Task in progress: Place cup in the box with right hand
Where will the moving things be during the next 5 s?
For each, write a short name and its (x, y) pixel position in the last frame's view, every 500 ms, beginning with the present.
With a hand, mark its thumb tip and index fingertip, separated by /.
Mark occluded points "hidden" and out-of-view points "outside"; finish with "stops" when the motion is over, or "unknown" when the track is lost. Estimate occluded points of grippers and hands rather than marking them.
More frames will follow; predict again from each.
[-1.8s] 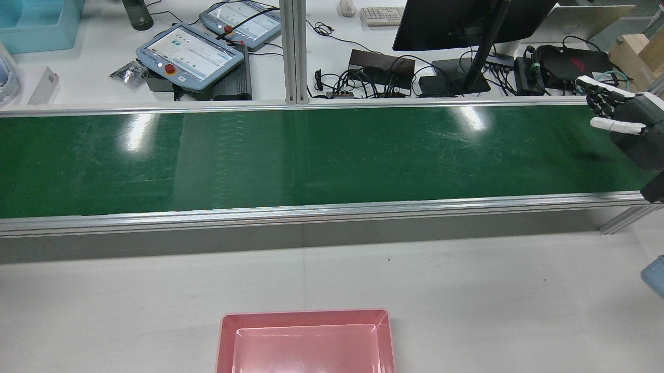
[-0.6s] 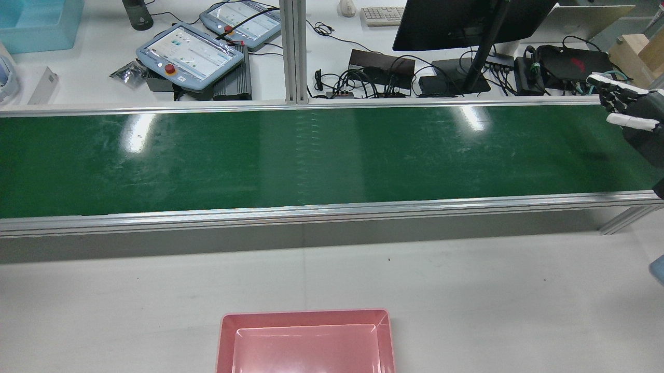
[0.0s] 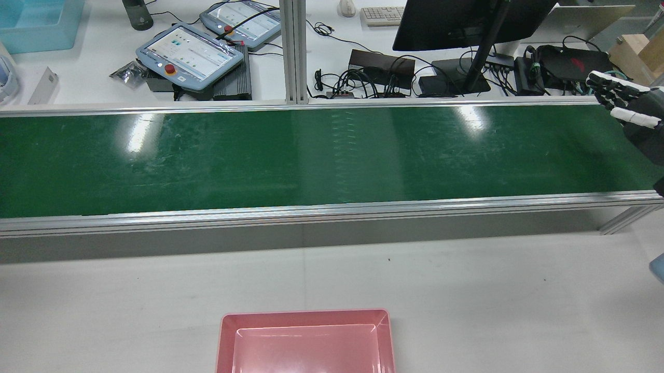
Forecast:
blue plastic cup: hidden (3, 141) (24, 132) (54, 130) (88, 129) (124, 128) (159, 126) (193, 125) (228, 124) (262, 123) (296, 123)
five-fingered robot hand: (611, 112)/(587, 77) (613, 112)/(589, 76) (613, 110)/(593, 73) (613, 110)/(593, 73) (613, 110)/(593, 73) (611, 110)/(593, 73) (609, 109)/(589, 71) (606, 108)/(585, 69) (602, 108)/(581, 68) (595, 109)/(577, 69) (560, 104)/(542, 59)

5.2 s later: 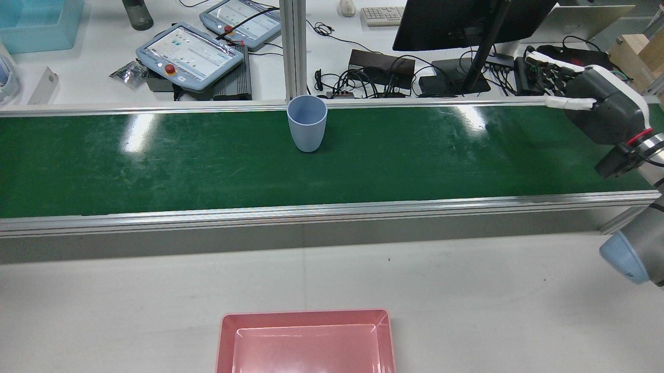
blue plastic cup: (307, 122) (341, 121) (375, 120) (405, 120) (437, 119) (468, 118) (492, 117) (498, 111) (484, 106) (409, 176) (338, 300)
five-fingered robot hand: (545, 102)/(526, 54) (518, 107)/(503, 61) (491, 112)/(480, 69) (484, 121)/(474, 76) (482, 132)/(470, 88) (482, 132)/(471, 87) (482, 130)/(473, 91) (481, 129)/(470, 96) (473, 138)/(448, 98) (410, 219)/(367, 172) (348, 345)/(292, 292)

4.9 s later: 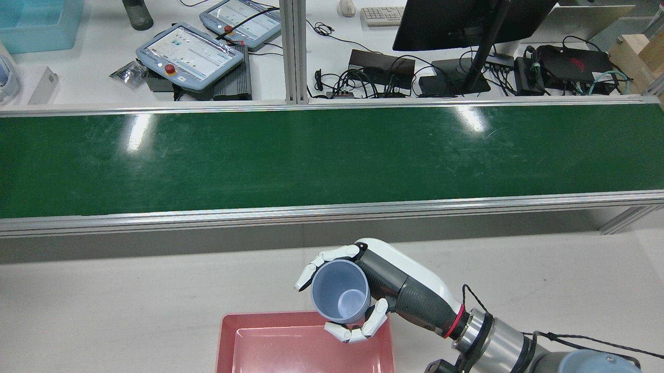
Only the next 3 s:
blue plastic cup: (341, 291) (321, 342) (318, 365) (306, 368) (303, 358) (301, 344) (301, 342)
five-fingered robot hand: (349, 339)/(298, 288) (343, 372)/(268, 308) (338, 372)/(268, 307) (343, 359)/(285, 259) (455, 167)/(417, 99) (525, 119)/(504, 63) (550, 127)/(542, 73)

